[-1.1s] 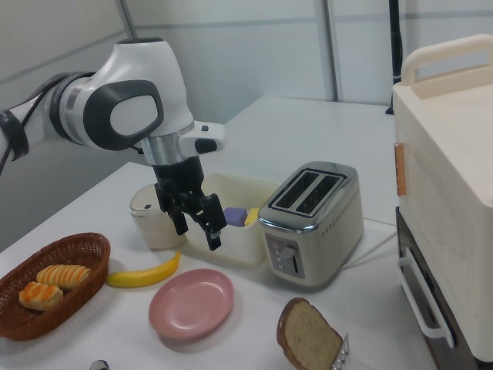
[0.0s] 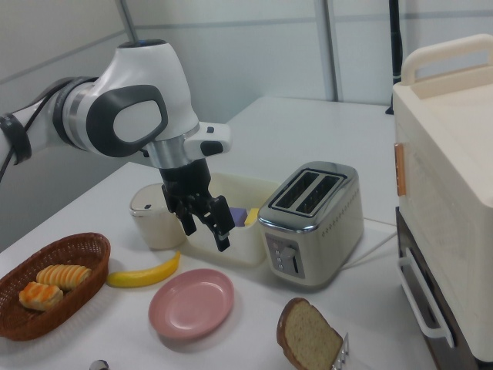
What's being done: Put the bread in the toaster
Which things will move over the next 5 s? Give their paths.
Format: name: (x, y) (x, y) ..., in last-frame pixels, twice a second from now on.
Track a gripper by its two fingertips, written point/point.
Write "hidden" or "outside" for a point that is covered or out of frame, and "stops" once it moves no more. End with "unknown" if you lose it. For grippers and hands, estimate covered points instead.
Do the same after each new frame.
slice of bread: (310, 339) (310, 339) (310, 339) (310, 339) (310, 339) (310, 339) (310, 327) (309, 305) (306, 263) (298, 168) (299, 159)
gripper: (224, 248)/(194, 234) (225, 249)/(195, 235) (229, 250)/(198, 236) (234, 254)/(201, 243) (270, 277)/(236, 270) (295, 305)/(261, 300) (310, 318)/(284, 316) (308, 311)/(303, 311) (297, 244)/(292, 244) (288, 155)/(284, 154) (290, 151)/(286, 150)

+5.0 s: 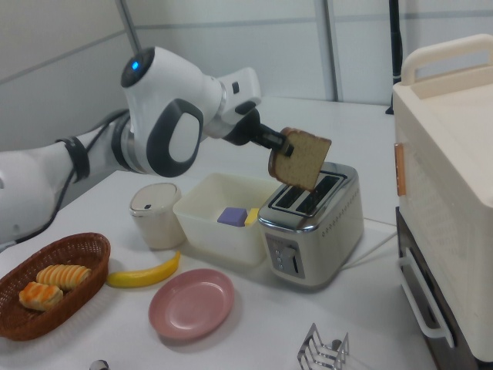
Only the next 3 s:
slice of bread: (299, 159) (301, 169) (303, 178) (305, 187) (308, 190) (312, 193) (315, 195)
gripper: (290, 151)/(286, 150) (295, 160)/(291, 159) (304, 177)/(300, 176) (299, 179)/(289, 176) (305, 183)/(277, 170) (261, 220)/(237, 207) (202, 244)/(177, 231)

